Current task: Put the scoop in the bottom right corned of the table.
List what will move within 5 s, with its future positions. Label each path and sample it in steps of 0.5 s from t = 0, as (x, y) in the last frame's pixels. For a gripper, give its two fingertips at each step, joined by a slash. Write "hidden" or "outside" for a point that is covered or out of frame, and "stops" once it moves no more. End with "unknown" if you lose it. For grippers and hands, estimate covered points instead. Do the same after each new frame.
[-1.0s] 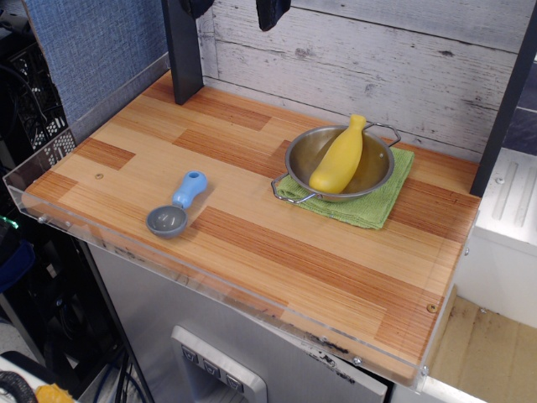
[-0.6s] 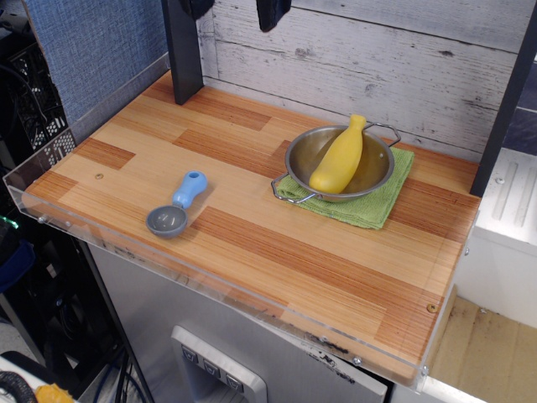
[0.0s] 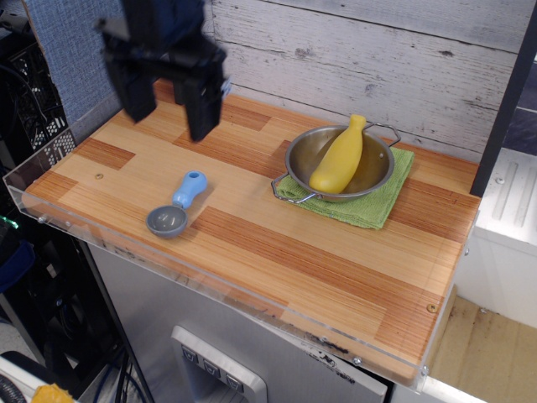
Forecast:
grey scoop with blue handle: (177, 205) (177, 205) (177, 205) (178, 205) (179, 205) (196, 159) (289, 170) (355, 227) (399, 272) (394, 281) (388, 285)
black robot gripper: (138, 121)/(198, 141) (127, 192)/(183, 210) (141, 210)/(192, 226) (148, 219)/(195, 235) (152, 221)/(192, 236) (167, 175)/(214, 190) (256, 190)/(308, 211) (321, 249)/(377, 268) (368, 293)/(422, 316) (359, 300)/(416, 325) (349, 301)/(411, 329)

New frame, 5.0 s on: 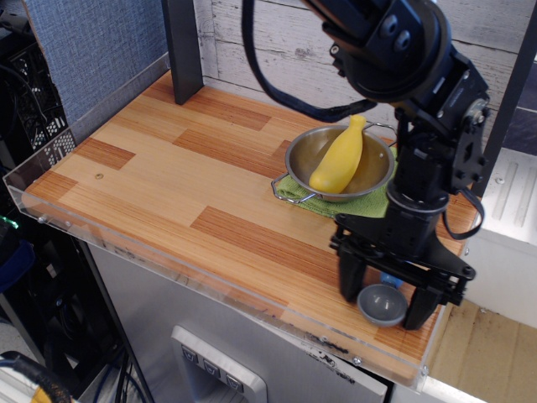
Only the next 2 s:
black robot gripper: (349, 301)/(411, 329) (343, 216)/(425, 243) (331, 120)/(431, 145) (278, 83)/(364, 105) (243, 81)/(309, 104)

